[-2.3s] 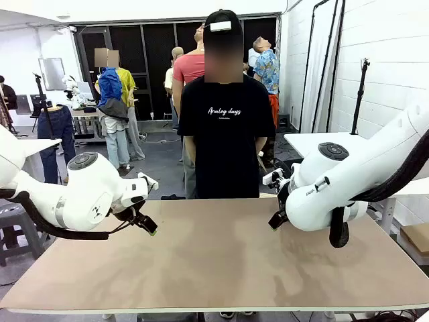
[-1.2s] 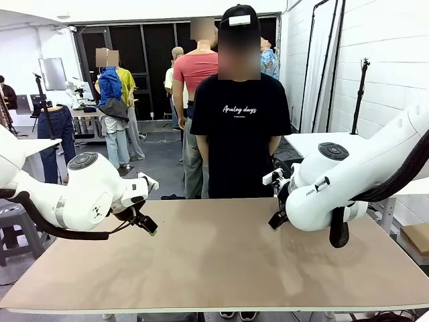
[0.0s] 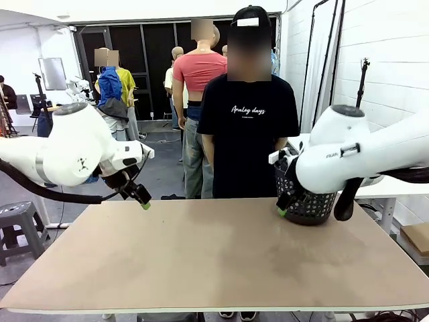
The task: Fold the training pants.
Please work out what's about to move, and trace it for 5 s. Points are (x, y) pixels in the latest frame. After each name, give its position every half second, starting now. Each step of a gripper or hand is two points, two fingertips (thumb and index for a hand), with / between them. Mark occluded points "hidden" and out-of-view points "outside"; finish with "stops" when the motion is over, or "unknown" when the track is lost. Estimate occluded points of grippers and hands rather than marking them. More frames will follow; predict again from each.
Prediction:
gray training pants: (307, 191) (307, 191) (307, 191) (307, 191) (307, 191) (307, 192) (303, 166) (297, 132) (214, 115) (207, 134) (215, 150)
hand on the left: outside outside (245, 177)/(246, 182) (274, 151)/(275, 158) (311, 175)/(309, 183) (316, 186)/(312, 193) (297, 142)/(297, 150) (276, 87)/(280, 96) (182, 61)/(179, 61) (190, 109)/(187, 114) (200, 119)/(195, 122)
hand on the right: outside outside outside outside outside outside outside outside (269, 195)/(276, 197) (237, 126)/(235, 131) (226, 110)/(221, 116)
robot's left gripper: (147, 207)/(128, 197) (149, 193)/(129, 184) (150, 184)/(130, 173) stops
robot's right gripper: (300, 200)/(281, 212) (304, 175)/(284, 186) (303, 168)/(283, 180) (303, 164)/(283, 177) stops

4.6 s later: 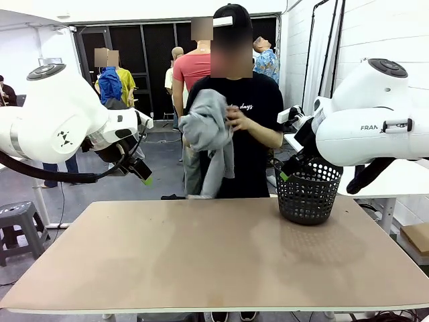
gray training pants: (209, 138) (217, 153) (224, 169) (231, 184) (221, 191) (217, 203) (223, 210) (225, 223) (215, 169) (215, 161) (219, 169)
hand on the left: (196, 121)/(193, 127) (201, 119)/(196, 120) (207, 116)/(199, 113) (212, 113)/(202, 105) (210, 117)/(203, 118) (201, 128)/(199, 135) (186, 134)/(189, 143) (190, 156)/(193, 163) (163, 76)/(165, 84) (174, 63)/(176, 70) (197, 74)/(198, 79)
hand on the right: (229, 109)/(225, 115) (225, 110)/(220, 116) (220, 111)/(214, 117) (216, 113)/(208, 118) (234, 149)/(228, 156) (249, 164)/(244, 171) (260, 143)/(255, 149) (257, 161)/(253, 167) (261, 77)/(256, 85) (252, 62)/(248, 73) (239, 72)/(236, 84)

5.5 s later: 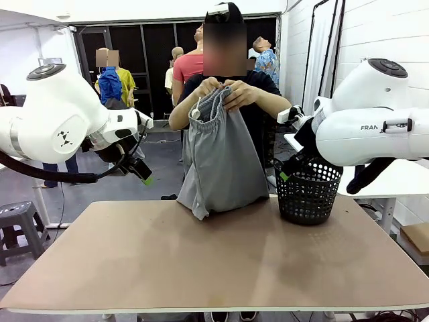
gray training pants: (223, 178) (225, 175) (227, 170) (230, 174) (221, 166) (221, 166) (222, 164) (225, 165) (225, 167) (222, 168) (221, 172)
hand on the left: (220, 85)/(221, 89) (206, 89)/(211, 99) (196, 82)/(200, 91) (217, 92)/(222, 103) (208, 72)/(207, 80) (208, 70)/(208, 77) (213, 65)/(213, 71) (227, 70)/(228, 75) (230, 73)/(233, 81) (207, 78)/(208, 91) (209, 85)/(211, 100)
hand on the right: (226, 82)/(224, 95) (234, 82)/(231, 96) (242, 82)/(236, 97) (237, 85)/(230, 99) outside (262, 181)/(263, 191) (258, 189)/(260, 198) (254, 113)/(254, 119) (243, 74)/(240, 81) (238, 79)/(232, 88) (232, 83)/(227, 93)

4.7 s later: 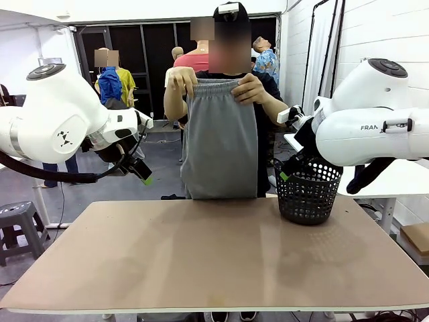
gray training pants: (221, 169) (221, 174) (218, 174) (216, 173) (213, 172) (216, 173) (219, 175) (223, 178) (223, 181) stops
hand on the left: (192, 80)/(193, 96) (221, 89)/(223, 102) (219, 89)/(221, 103) (217, 90)/(219, 104) (214, 91)/(217, 105) (223, 96)/(220, 111) (235, 100)/(225, 116) (250, 103)/(231, 121) (238, 113)/(233, 126) (238, 115)/(234, 129) (240, 118)/(236, 132)
hand on the right: (239, 82)/(232, 92) (228, 83)/(225, 94) (241, 120)/(241, 128) (254, 156)/(257, 162) (267, 193)/(273, 197) outside outside outside outside outside outside
robot's left gripper: (149, 182)/(129, 171) (149, 182)/(129, 171) (149, 182)/(129, 171) (149, 182)/(129, 171) (149, 182)/(129, 171) (149, 182)/(129, 171) (149, 182)/(129, 171) (149, 182)/(129, 171) (147, 184)/(128, 171) (136, 189)/(126, 169) (133, 201)/(133, 179)
robot's right gripper: (303, 164)/(283, 177) (303, 164)/(283, 177) (303, 164)/(283, 177) (303, 164)/(283, 177) (303, 164)/(283, 177) (303, 164)/(283, 177) (303, 164)/(283, 177) (303, 164)/(283, 177) (303, 165)/(284, 178) (307, 159)/(298, 180) (305, 168)/(308, 190)

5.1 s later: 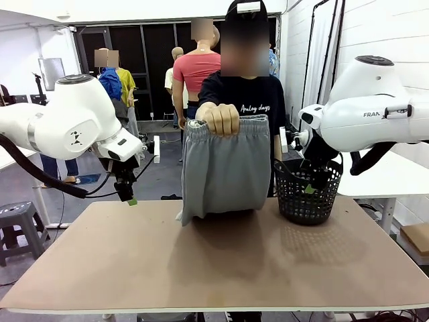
hand on the left: (240, 119)/(237, 133) (240, 121)/(238, 137) (241, 122)/(238, 138) (242, 124)/(239, 139) (243, 125)/(240, 139) (243, 125)/(241, 139) (244, 124)/(242, 138) stops
robot's left gripper: (134, 203)/(135, 182) (134, 202)/(136, 181) (139, 201)/(142, 180) (149, 211)/(154, 191) (164, 204)/(170, 184) (177, 200)/(182, 181) (186, 191)/(188, 173) (187, 191)/(188, 173) (197, 188)/(198, 170) (202, 185)/(204, 167) (209, 177)/(209, 160)
robot's right gripper: (304, 169)/(308, 192) (305, 168)/(308, 190) (302, 168)/(305, 189) (294, 177)/(298, 197) (283, 173)/(288, 193) (274, 173)/(281, 193) (267, 172)/(274, 192) (268, 173)/(275, 193) (258, 167)/(265, 187) (254, 166)/(263, 186) (251, 160)/(259, 181)

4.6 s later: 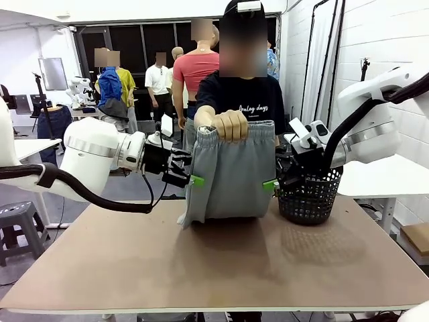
hand on the left: (247, 124)/(245, 138) (247, 124)/(244, 138) (248, 122)/(245, 135) (254, 120)/(245, 135) (260, 118)/(245, 135) (262, 117)/(245, 135) (261, 116)/(244, 135) (259, 116)/(244, 133) (249, 114)/(240, 110) outside outside
robot's left gripper: (204, 183)/(205, 165) (211, 177)/(211, 160) (214, 176)/(217, 159) (216, 169)/(217, 153) (223, 165)/(222, 152) (226, 157)/(224, 150) (223, 154)/(223, 153) stops
robot's right gripper: (254, 165)/(262, 185) (250, 158)/(258, 179) (250, 152)/(257, 172) (250, 146)/(257, 166) (248, 146)/(254, 162) (245, 150)/(248, 156) stops

